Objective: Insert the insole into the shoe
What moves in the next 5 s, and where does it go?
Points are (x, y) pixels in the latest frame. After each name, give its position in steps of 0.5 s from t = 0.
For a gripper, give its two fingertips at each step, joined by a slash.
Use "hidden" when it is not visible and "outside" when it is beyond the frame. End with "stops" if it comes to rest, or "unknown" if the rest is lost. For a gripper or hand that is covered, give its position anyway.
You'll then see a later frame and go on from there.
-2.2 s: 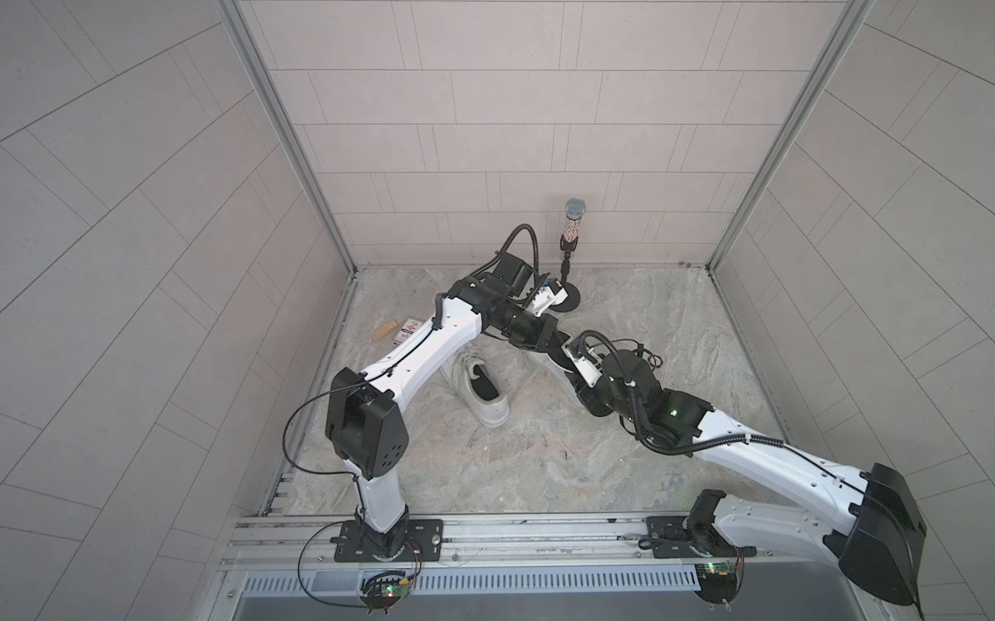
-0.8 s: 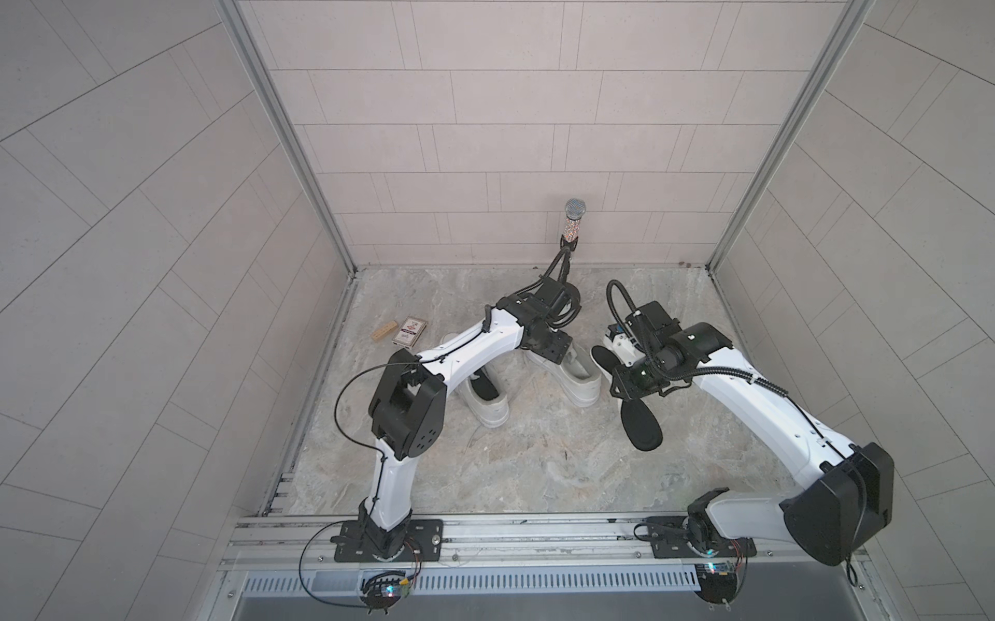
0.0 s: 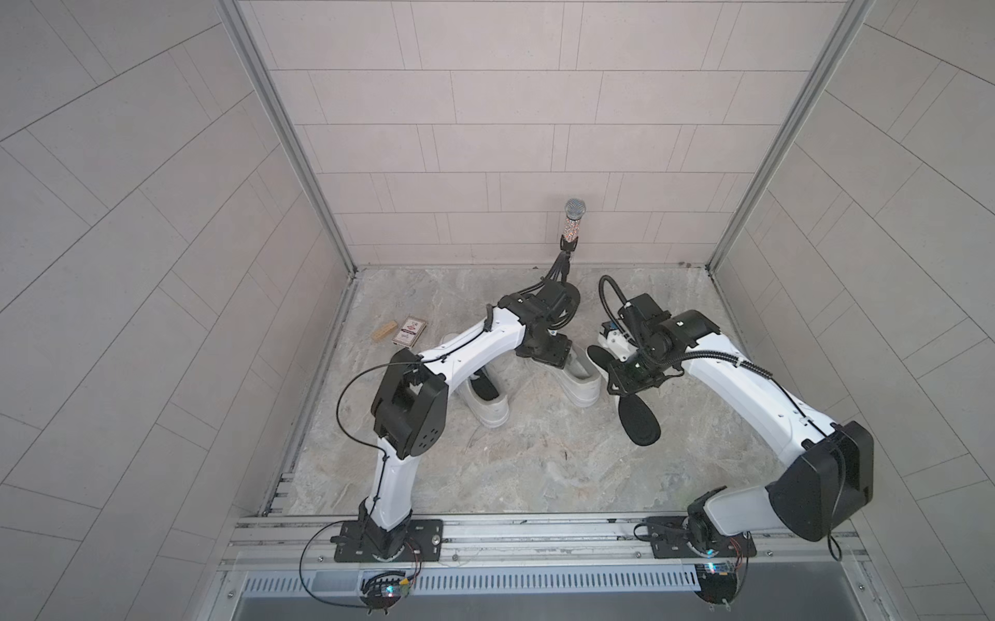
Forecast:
black insole: (625, 396) (617, 401) (604, 408) (599, 408) (599, 411) (591, 404) (586, 393) (581, 386) (576, 386) stops
left gripper: (560, 368)/(569, 359) (554, 363)/(563, 356) (549, 369)/(557, 361) (555, 381)/(561, 373) (558, 394)/(564, 386) stops
right gripper: (611, 391)/(620, 383) (600, 394)/(609, 387) (587, 405)/(596, 395) (583, 408)/(593, 399) (584, 410)/(594, 400) (580, 404)/(590, 396) (575, 393)/(585, 387) (575, 388)/(584, 382) (580, 392)/(585, 381) (586, 396)/(587, 381) (587, 397)/(587, 379)

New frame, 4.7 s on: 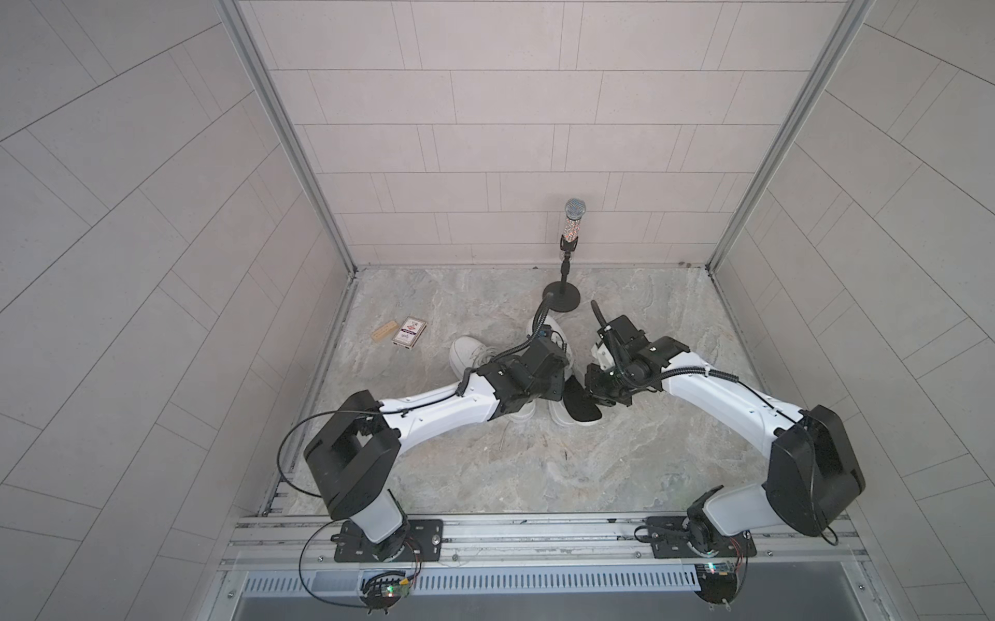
black insole: (571, 385) (571, 383) (572, 381) (577, 373) (579, 367) (581, 369) (581, 369) (579, 368) (573, 363) (563, 363) (563, 367)
left gripper: (555, 397)/(561, 390) (555, 395)/(561, 387) (555, 392)/(561, 384) (563, 382)/(571, 374) (572, 382)/(581, 375) (575, 389)/(584, 384) (572, 391)/(581, 387) (568, 387)/(578, 384) (565, 378)/(574, 374) (560, 367)/(569, 363) (561, 368)/(569, 364)
right gripper: (588, 397)/(588, 380) (587, 397)/(586, 379) (586, 396)/(585, 377) (591, 395)/(590, 379) (617, 390)/(614, 375) (635, 390)/(630, 375) (635, 391)/(629, 376) (633, 392)/(627, 379) (619, 394)/(613, 383) (594, 391)/(587, 380) (588, 390)/(579, 375)

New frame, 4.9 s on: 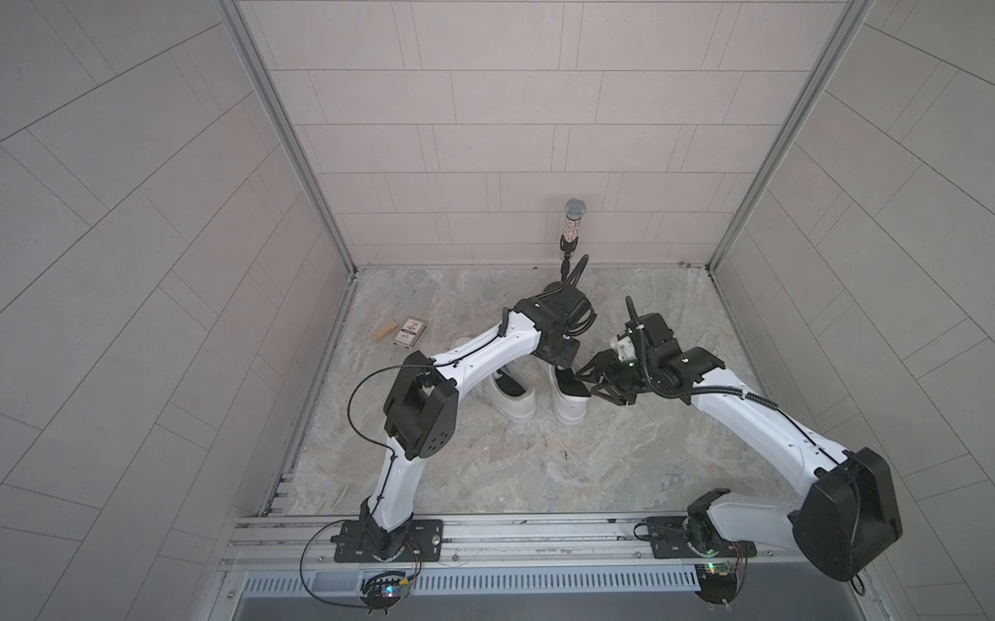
black insole: (563, 366) (564, 371) (567, 373) (568, 376) (571, 377) (579, 384) (583, 384) (586, 385) (583, 384) (577, 380) (574, 382)
right gripper: (588, 390)/(577, 374) (591, 393)/(588, 380) (593, 389)/(589, 378) (588, 388)/(583, 378) (590, 385)/(584, 374) (595, 390)/(589, 379) (600, 389)/(594, 378) (606, 388)/(600, 377) (601, 389)/(595, 378) (592, 388)/(588, 377) (592, 393)/(586, 382)

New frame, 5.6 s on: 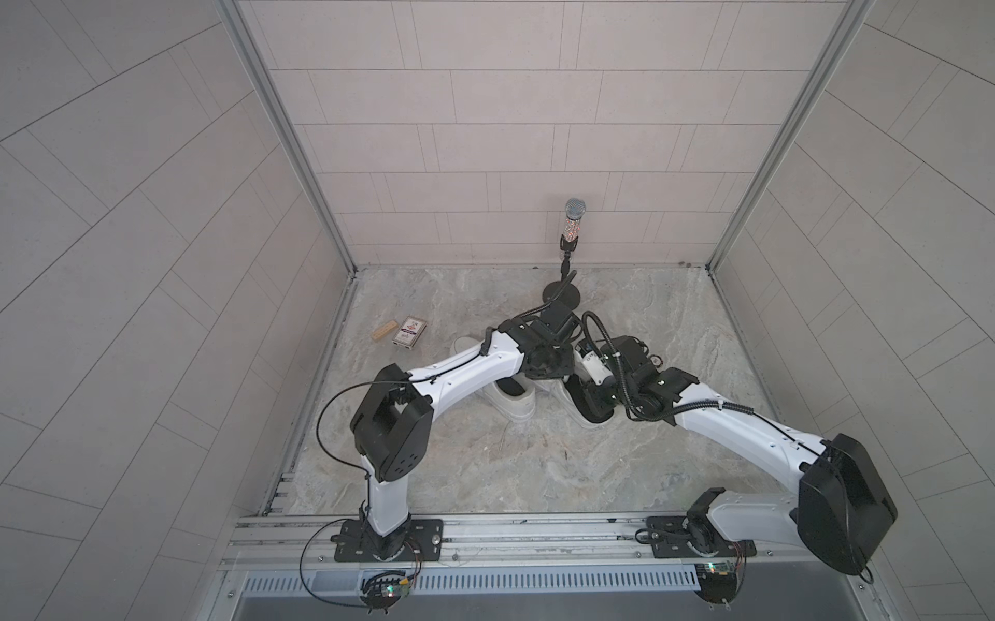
black insole: (575, 385) (576, 385) (573, 384) (569, 385) (564, 380) (560, 374) (558, 371) stops
white sneaker: (566, 383) (566, 385) (565, 385) (561, 386) (559, 385) (555, 382) (550, 377) stops
right gripper: (594, 399)/(588, 388) (595, 400)/(589, 389) (592, 400)/(586, 389) (591, 404)/(585, 393) (586, 399)/(579, 388) (585, 393)/(579, 381) (595, 391)/(589, 376) (595, 404)/(590, 388) (586, 391)/(583, 373) (569, 387)/(564, 374) (583, 380)/(579, 365)

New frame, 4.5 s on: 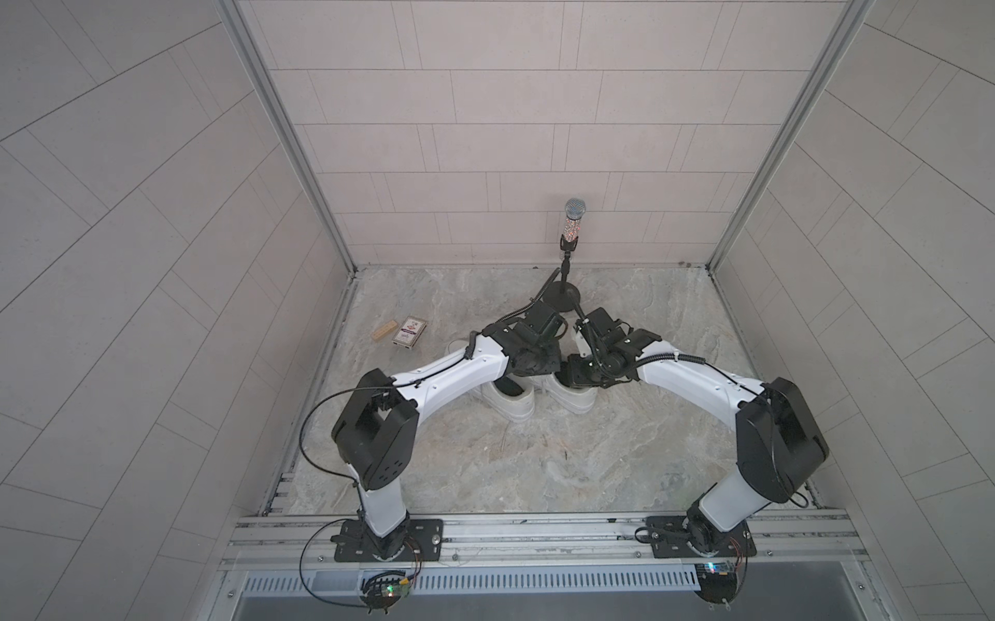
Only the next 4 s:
left gripper: (549, 373)/(557, 368) (547, 371)/(554, 367) (547, 372)/(555, 367) (548, 372)/(556, 367) (547, 370)/(555, 365) (547, 368)/(554, 361) (527, 353)/(537, 329) (386, 369)/(434, 363) (382, 366)/(434, 359)
right gripper: (569, 387)/(564, 374) (583, 380)/(579, 365) (581, 386)/(577, 371) (576, 391)/(572, 377) (570, 387)/(566, 373) (570, 382)/(566, 368) (592, 368)/(589, 347) (659, 390)/(661, 365) (658, 390)/(659, 366)

